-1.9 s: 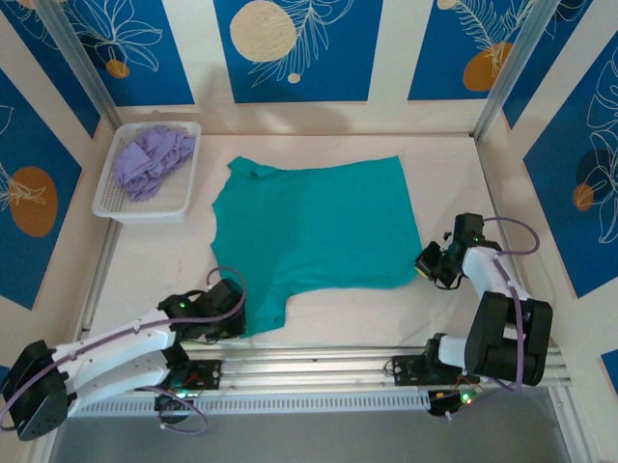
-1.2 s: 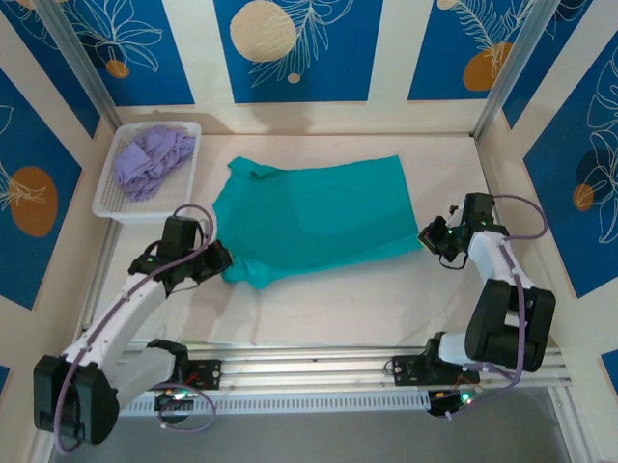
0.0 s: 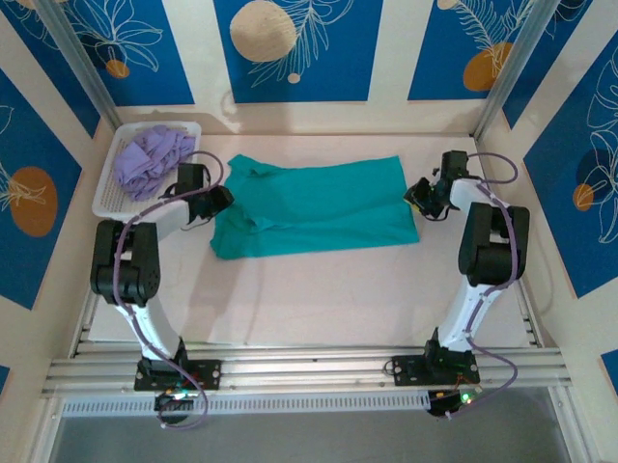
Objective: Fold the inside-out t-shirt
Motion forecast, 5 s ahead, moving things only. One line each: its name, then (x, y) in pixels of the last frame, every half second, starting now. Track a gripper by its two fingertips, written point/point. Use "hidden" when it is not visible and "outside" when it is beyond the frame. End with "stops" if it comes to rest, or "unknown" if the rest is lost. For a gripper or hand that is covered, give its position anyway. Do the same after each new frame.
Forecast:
teal t-shirt: (310, 207) (310, 207) (315, 219) (317, 227) (317, 228) (317, 228) (317, 228) (316, 229) (315, 230) (315, 230) (314, 237)
robot's left gripper: (224, 202)/(230, 198) (228, 223)/(242, 214) (240, 246)/(254, 239) (232, 252)/(246, 244) (232, 262)/(241, 256) (232, 262)/(240, 256) (231, 261)/(241, 255) (229, 263)/(239, 256) (225, 261)/(237, 254) (234, 241)/(249, 235) (232, 263)/(248, 256)
robot's right gripper: (407, 199)/(413, 204) (387, 212)/(395, 217) (399, 237)/(407, 240) (334, 235)/(349, 229) (256, 246)/(271, 231) (296, 203)/(306, 199) (265, 236)/(280, 226) (280, 223)/(286, 219) (300, 221)/(309, 218) (374, 226)/(392, 231) (392, 259)/(404, 270)

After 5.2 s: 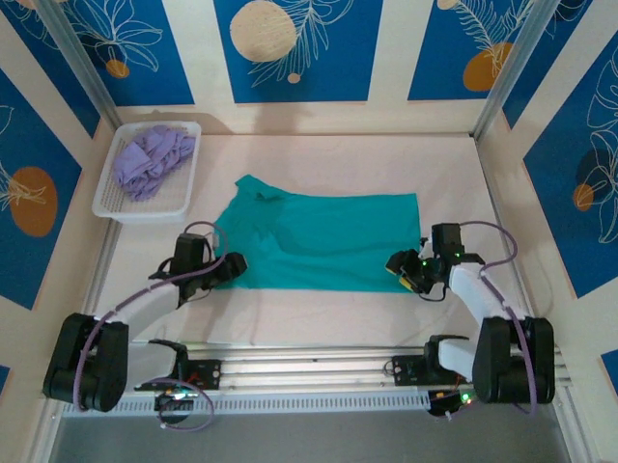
teal t-shirt: (314, 241) (314, 241) (314, 241) (314, 241) (314, 241) (314, 240) (314, 240) (314, 238) (315, 242) (315, 248) (315, 255)
robot's left gripper: (229, 272)/(244, 264) (228, 198)/(245, 190) (230, 186)/(247, 178) (232, 188)/(248, 180) (231, 184)/(247, 176) (237, 182)/(248, 176) (242, 180)/(243, 179) (237, 173)/(237, 173) (224, 181)/(224, 181) (215, 215)/(215, 215) (223, 262)/(223, 262)
robot's right gripper: (389, 268)/(401, 279) (413, 192)/(430, 204) (407, 189)/(421, 196) (407, 193)/(417, 197) (410, 195)/(411, 195) (409, 193)/(410, 194) (408, 193)/(409, 193) (409, 191)/(410, 191) (422, 189)/(422, 189) (421, 216)/(422, 216) (415, 239)/(424, 242)

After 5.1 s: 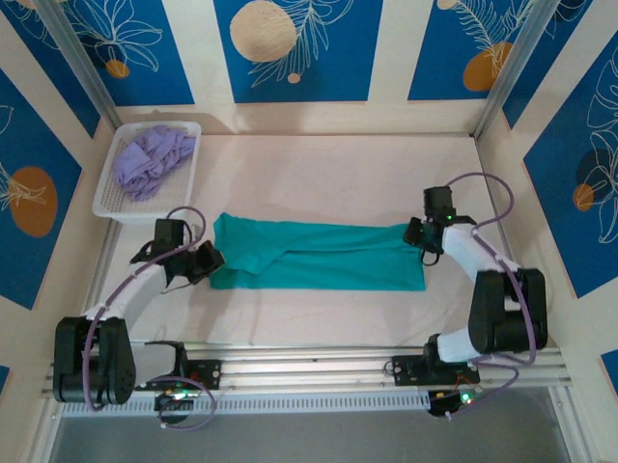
robot's left gripper: (223, 262)/(223, 262) (225, 253)/(225, 253) (225, 250)/(225, 250) (226, 250)/(226, 250) (226, 249)/(226, 249) (226, 249)/(226, 249) (226, 250)/(226, 250) (226, 250)/(226, 250) (226, 249)/(226, 249) (224, 260)/(225, 259) (210, 258)/(221, 250)
robot's right gripper: (410, 236)/(422, 240) (286, 260)/(299, 257) (258, 260)/(271, 259) (259, 264)/(262, 264) (247, 282)/(258, 272) (252, 276)/(263, 265) (263, 264)/(265, 261) (266, 255)/(267, 255) (268, 257)/(269, 256) (274, 263)/(275, 262) (277, 274)/(284, 264)

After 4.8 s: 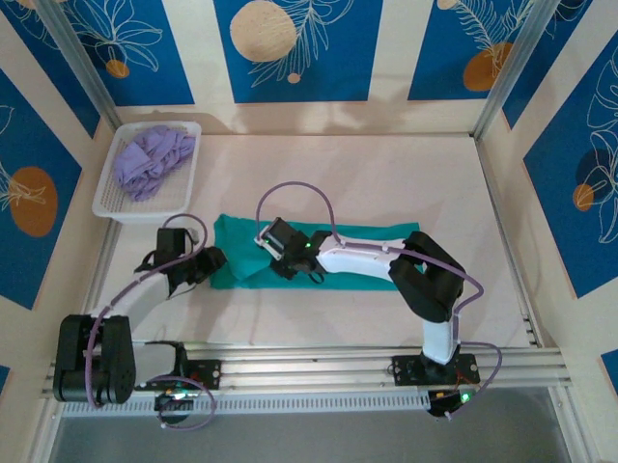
teal t-shirt: (315, 256) (315, 256) (315, 258) (315, 258) (315, 258) (320, 258) (308, 252) (264, 236) (246, 231) (255, 241) (255, 242)
robot's left gripper: (214, 266)/(223, 259) (212, 253)/(225, 246) (213, 254)/(227, 247) (206, 260)/(231, 251) (222, 258)/(247, 254) (243, 256)/(254, 254) (248, 252)/(248, 252) (208, 214)/(208, 214) (211, 194)/(211, 194) (291, 221)/(305, 233) (247, 242)/(270, 245)
robot's right gripper: (279, 264)/(285, 257) (262, 263)/(268, 257) (265, 276)/(267, 274) (265, 267)/(279, 258) (277, 264)/(291, 256) (281, 262)/(295, 255) (287, 260)/(301, 254) (325, 241)/(340, 237) (345, 240)/(361, 237) (364, 235)/(382, 235) (345, 244)/(362, 243)

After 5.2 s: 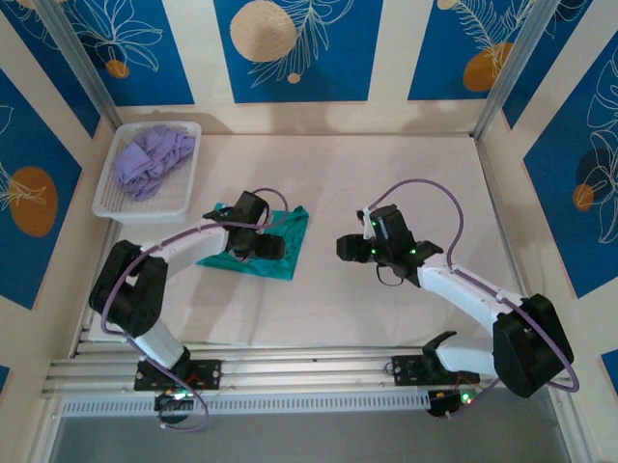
teal t-shirt: (255, 242) (255, 242) (255, 242) (255, 242) (256, 242) (267, 247) (285, 255) (290, 255) (303, 256) stops
robot's left gripper: (257, 251)/(279, 253) (308, 265)/(325, 269) (277, 233)/(297, 234) (307, 249)/(325, 255) (245, 228)/(265, 224) (240, 257)/(258, 251) (289, 260)/(308, 259) (239, 260)/(258, 254) (276, 285)/(296, 286) (250, 223)/(273, 220) (275, 212)/(291, 209)
robot's right gripper: (340, 244)/(357, 243) (347, 242)/(365, 241) (343, 241)/(361, 240) (344, 241)/(362, 240) (318, 257)/(335, 253) (315, 259)/(332, 255) (347, 250)/(364, 252) (321, 259)/(336, 262) (330, 217)/(346, 221) (329, 218)/(347, 221) (327, 220)/(341, 223)

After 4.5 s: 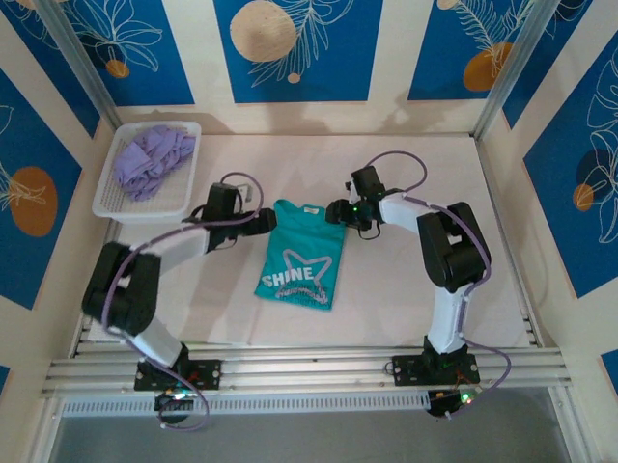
teal t-shirt: (303, 256) (303, 254) (302, 253) (303, 248) (309, 232) (315, 215) (322, 243) (331, 230) (332, 234) (330, 242) (328, 250)
robot's left gripper: (250, 223)/(273, 219) (275, 212)/(291, 209) (285, 215)/(289, 214) (286, 205)/(286, 205) (287, 134)/(287, 134) (286, 204)/(286, 204) (297, 231)/(297, 231) (309, 209)/(309, 209) (303, 218)/(303, 218) (295, 228)/(295, 228) (303, 225)/(304, 225)
robot's right gripper: (329, 218)/(347, 222) (327, 220)/(341, 223) (328, 220)/(332, 222) (327, 212)/(329, 213) (338, 131)/(340, 131) (332, 204)/(334, 204) (340, 248)/(342, 248) (359, 230)/(361, 231) (355, 224)/(357, 225) (349, 236)/(351, 236) (355, 243)/(357, 243)

